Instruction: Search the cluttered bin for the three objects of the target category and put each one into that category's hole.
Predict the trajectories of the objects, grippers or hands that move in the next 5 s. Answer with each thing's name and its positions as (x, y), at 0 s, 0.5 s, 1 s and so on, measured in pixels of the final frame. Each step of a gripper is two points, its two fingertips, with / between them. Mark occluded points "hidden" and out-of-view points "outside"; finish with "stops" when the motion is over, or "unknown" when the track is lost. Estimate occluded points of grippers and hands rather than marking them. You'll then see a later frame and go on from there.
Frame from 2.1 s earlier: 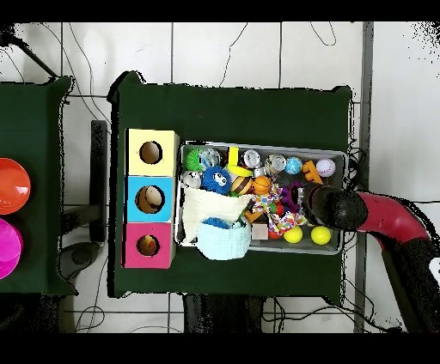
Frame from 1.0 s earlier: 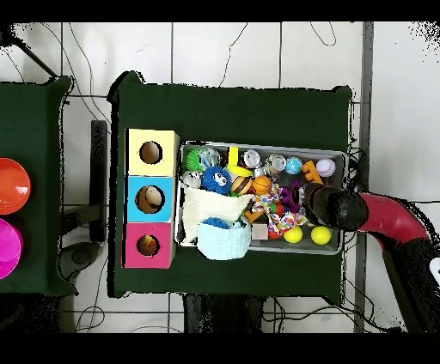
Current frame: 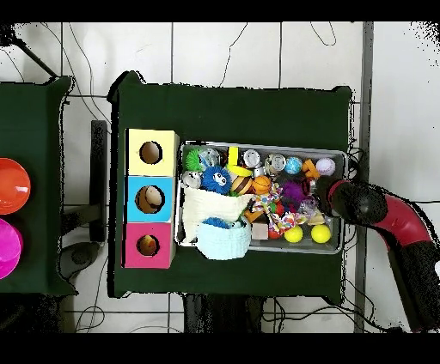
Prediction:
clear plastic-wrapped item: (309, 207) (309, 209) hidden hidden hidden hidden (307, 212) (307, 218) (307, 222) stops
gripper: (299, 178)/(310, 177) (280, 169)/(293, 165) (268, 183)/(282, 178) (278, 198)/(291, 194) (286, 200)/(298, 197) (299, 192)/(312, 189) (310, 192)/(323, 190) (304, 199)/(317, 198) (300, 203)/(312, 202) (300, 201)/(312, 199) (306, 197)/(306, 197)

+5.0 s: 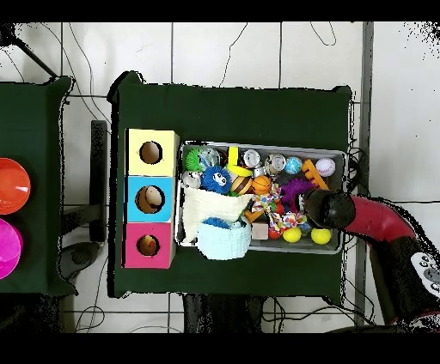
purple spiky ball: (298, 192) (299, 192) (305, 197) (318, 215) (321, 225) (312, 224) (305, 223) (299, 219) (297, 217) (298, 214) (302, 212)
clear plastic-wrapped item: (307, 223) (307, 224) (307, 228) (308, 233) hidden hidden hidden hidden hidden hidden hidden
gripper: (306, 197)/(306, 197) (307, 196)/(307, 196) (310, 202)/(310, 202) (319, 220)/(319, 220) (325, 236)/(325, 236) (317, 233)/(317, 233) (312, 232)/(312, 232) (306, 229)/(306, 229) (302, 227)/(302, 227) (304, 222)/(304, 222) (307, 221)/(307, 221)

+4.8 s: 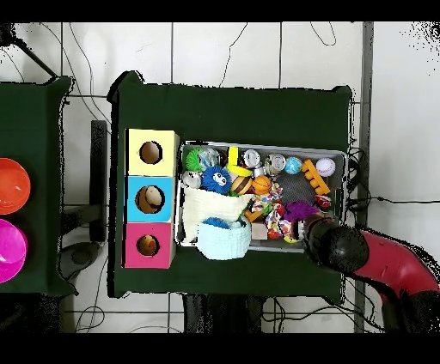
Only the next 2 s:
purple spiky ball: (300, 213) (305, 210) (310, 202) (310, 190) (309, 183)
gripper: (306, 221)/(306, 221) (311, 218)/(311, 218) (316, 211)/(316, 211) (317, 198)/(317, 198) (316, 189)/(316, 189)

